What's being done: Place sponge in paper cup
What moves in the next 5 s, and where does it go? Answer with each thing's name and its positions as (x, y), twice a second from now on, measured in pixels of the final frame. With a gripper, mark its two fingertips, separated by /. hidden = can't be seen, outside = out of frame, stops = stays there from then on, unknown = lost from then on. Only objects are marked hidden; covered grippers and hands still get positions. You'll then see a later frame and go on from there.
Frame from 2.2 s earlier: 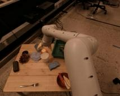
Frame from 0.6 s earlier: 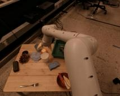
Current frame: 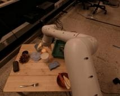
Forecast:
robot's right gripper: (38, 50)/(50, 50) (38, 49)/(50, 50) (38, 50)/(51, 52) (38, 50)/(51, 52) (40, 52)/(52, 54) (43, 53)/(55, 57) (47, 55)/(59, 60) (50, 57)/(61, 63) (52, 58)/(63, 64) (52, 58)/(62, 63) (51, 59)/(61, 64)

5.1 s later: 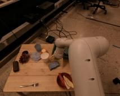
blue sponge: (54, 66) (53, 66) (52, 66) (51, 64) (49, 60) (48, 55) (47, 53) (45, 53) (45, 54) (45, 54) (46, 55)
robot's right gripper: (51, 59)/(61, 65) (50, 61)/(60, 66) (52, 63)/(57, 65) (53, 62)/(54, 62) (52, 58)/(53, 59) (52, 53)/(53, 53) (51, 52)/(52, 52) (48, 52)/(49, 52) (46, 53)/(48, 53) (43, 52)/(52, 54) (43, 52)/(54, 55)

